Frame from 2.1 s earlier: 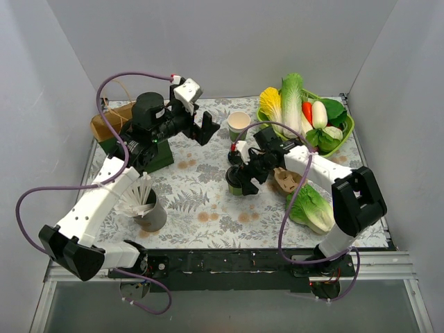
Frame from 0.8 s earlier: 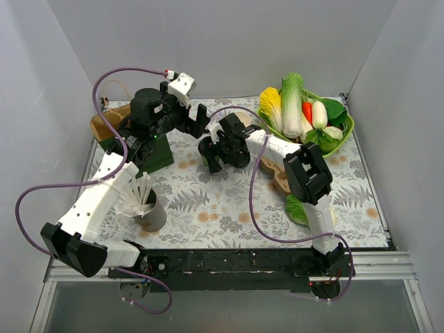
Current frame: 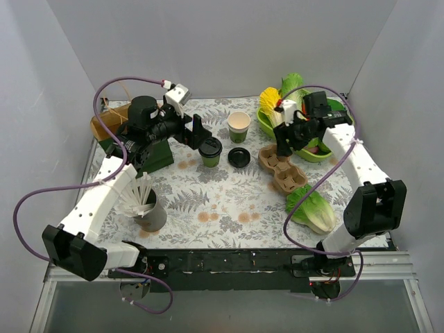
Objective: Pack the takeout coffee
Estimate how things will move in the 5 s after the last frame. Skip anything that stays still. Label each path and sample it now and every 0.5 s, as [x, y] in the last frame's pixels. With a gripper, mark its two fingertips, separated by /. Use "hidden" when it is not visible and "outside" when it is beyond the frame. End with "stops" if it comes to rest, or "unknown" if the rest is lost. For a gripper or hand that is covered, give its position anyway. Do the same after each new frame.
brown pulp cup carrier: [282, 169] [282, 169] [282, 169] [282, 169] [282, 169] [282, 169] [284, 166] [285, 155] [282, 145] [282, 141] [281, 140]
grey holder with white straws: [146, 207] [146, 207] [146, 207] [146, 207] [146, 207] [146, 207] [146, 207] [146, 207] [144, 206] [139, 206] [117, 207]
robot's left gripper: [192, 119]/[212, 133] [193, 120]/[212, 136] [192, 123]/[212, 138] [192, 125]/[211, 140] [192, 127]/[211, 141] [192, 126]/[211, 141] [191, 127]/[210, 142] [171, 91]/[193, 110] [190, 194]/[193, 206] [166, 213]/[168, 227] [141, 214]/[144, 230]
robot's right gripper: [276, 155]/[287, 146] [284, 170]/[295, 163] [282, 170]/[291, 165] [282, 168]/[288, 165] [279, 170]/[287, 166] [281, 170]/[288, 167] [289, 165]/[289, 165] [287, 156]/[287, 156] [285, 145]/[285, 145] [285, 142]/[285, 142] [284, 141]/[284, 141]

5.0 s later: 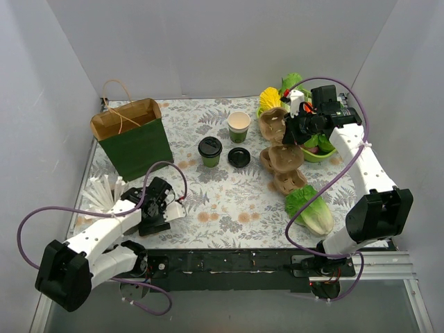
green paper bag with handles: [133, 139] [133, 139] [133, 139] [133, 139] [133, 139] [133, 139] [136, 138] [141, 137] [146, 139] [164, 168] [177, 180]
brown pulp cup carrier: [281, 140] [281, 140] [280, 141] [280, 144] [280, 145] [280, 146] [280, 146] [280, 145] [281, 141] [273, 128] [244, 137]
robot's left gripper: [140, 214]/[144, 230] [165, 172]/[175, 191] [116, 76]/[142, 87] [77, 78]/[102, 82] [93, 108]/[111, 112] [101, 113]/[116, 117] [112, 114]/[115, 116] [119, 122]/[120, 123] [127, 133]/[127, 134] [146, 160]/[147, 161] [160, 173]/[161, 174]
robot's right gripper: [284, 141]/[284, 141] [283, 141]/[283, 141] [283, 141]/[283, 141] [284, 145]/[284, 145] [284, 146]/[284, 146] [284, 148]/[284, 148] [285, 148]/[285, 148] [283, 146]/[283, 146] [284, 143]/[284, 143] [278, 129]/[278, 129] [236, 143]/[236, 143]

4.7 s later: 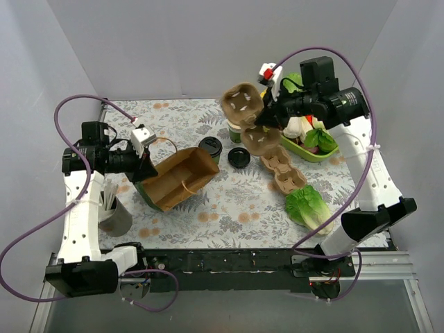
green paper bag with handles: [176, 179] [177, 180] [177, 173] [177, 170] [177, 170] [177, 170] [177, 169] [177, 169] [177, 169] [175, 169] [173, 169]
brown pulp cup carrier: [251, 119] [238, 153] [251, 197] [254, 217] [251, 219] [251, 219] [250, 219] [250, 219] [251, 215] [248, 205] [243, 195]
robot's left gripper: [157, 172]/[158, 173] [160, 172]/[160, 172] [159, 161]/[160, 162] [161, 157]/[161, 158] [161, 157]/[162, 157] [162, 157]/[163, 158] [162, 158]/[163, 158] [163, 158]/[163, 158] [163, 157]/[163, 158] [160, 151]/[170, 159] [158, 145]/[170, 153]
robot's right gripper: [255, 122]/[255, 122] [237, 154]/[237, 154] [257, 197]/[257, 197] [257, 217]/[257, 217] [255, 218]/[250, 202] [248, 218]/[249, 205] [244, 223]/[245, 210] [246, 222]/[247, 211] [247, 218]/[247, 215] [244, 202]/[244, 202] [243, 202]/[243, 201]

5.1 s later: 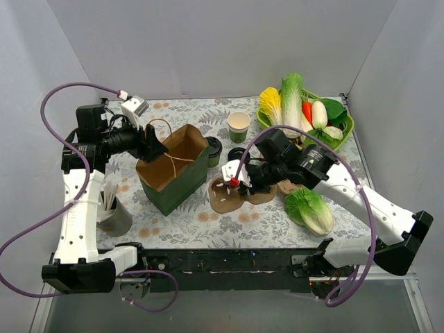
green paper bag with handles: [173, 169] [169, 168] [167, 169] [167, 169] [179, 172] [192, 180] [199, 185] [203, 188] [203, 187] [201, 183] [204, 181]
brown pulp cup carrier: [242, 192] [217, 156] [191, 116] [167, 109] [180, 142] [195, 167] [201, 175] [203, 178] [202, 172] [201, 167] [202, 170]
robot's left gripper: [156, 140]/[169, 149] [139, 122]/[158, 130] [110, 110]/[138, 116] [125, 144]/[143, 147] [151, 154]/[154, 155] [166, 165]/[167, 165] [175, 170]/[176, 170] [177, 158]/[182, 161] [177, 151]/[183, 155] [176, 148]/[183, 151] [165, 128]/[177, 134]
robot's right gripper: [239, 192]/[239, 191] [217, 156]/[217, 155] [191, 117]/[191, 116] [166, 109]/[166, 108] [174, 142]/[174, 141] [192, 169]/[192, 168] [197, 174]/[197, 174] [198, 182]/[198, 181] [199, 173]/[199, 172] [197, 168]/[197, 167] [199, 171]/[199, 171]

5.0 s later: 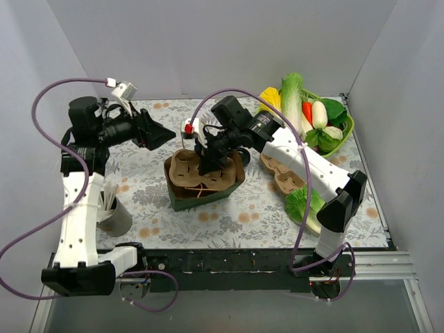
green paper bag with handles: [204, 180] [208, 174] [212, 169] [215, 164] [214, 168] [220, 171] [229, 180] [234, 191] stops
brown pulp cup carrier: [203, 171] [207, 166] [211, 161] [215, 158] [216, 161] [221, 166] [228, 176] [233, 184] [235, 188] hidden hidden
robot's left gripper: [164, 126]/[176, 133] [165, 144]/[171, 165] [184, 138]/[187, 154] [196, 147]/[198, 163] [213, 151]/[214, 164] [207, 139]/[212, 157] [165, 82]/[189, 98] [166, 85]/[190, 99] [165, 86]/[191, 101] [171, 100]/[194, 116] [200, 141]/[213, 159]
robot's right gripper: [199, 172]/[199, 171] [202, 169]/[202, 169] [204, 167]/[204, 167] [210, 161]/[211, 160] [209, 160]/[210, 160] [214, 168]/[214, 168] [227, 187]/[227, 186] [233, 193]/[233, 193] [235, 198]/[235, 196] [232, 194]/[231, 179] [238, 170]/[239, 147]

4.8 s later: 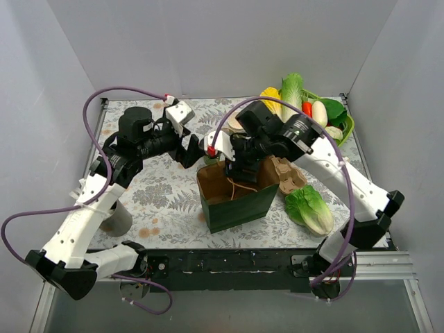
green coffee cup with black lid: [210, 151] [210, 151] [209, 149] [208, 148] [210, 151] [210, 151] [210, 151] [207, 146] [197, 130] [188, 116] [182, 116]
green paper bag with handles: [237, 194] [235, 190] [221, 181] [196, 180] [187, 196] [189, 203] [195, 209] [198, 203] [190, 195] [183, 186] [203, 187]
brown pulp cup carrier: hidden hidden hidden [189, 182] [181, 193] [183, 195] hidden [194, 198] [185, 193] [178, 186] hidden
robot's left gripper: [191, 133]/[207, 151] [212, 155]/[220, 166] [210, 162]/[210, 163] [172, 174]/[173, 176] [169, 179]/[169, 181] [174, 194]/[174, 196] [178, 203]/[178, 205] [181, 186]/[182, 187] [168, 168]/[169, 169] [177, 170]/[177, 170] [185, 163]/[186, 164]
robot's right gripper: [234, 180]/[233, 160] [244, 142]/[251, 122] [262, 118]/[275, 103] [253, 131]/[264, 117] [251, 140]/[261, 126] [249, 159]/[257, 146] [247, 165]/[255, 152] [232, 133]/[240, 120] [223, 135]/[230, 126] [221, 131]/[229, 122] [241, 127]/[251, 117]

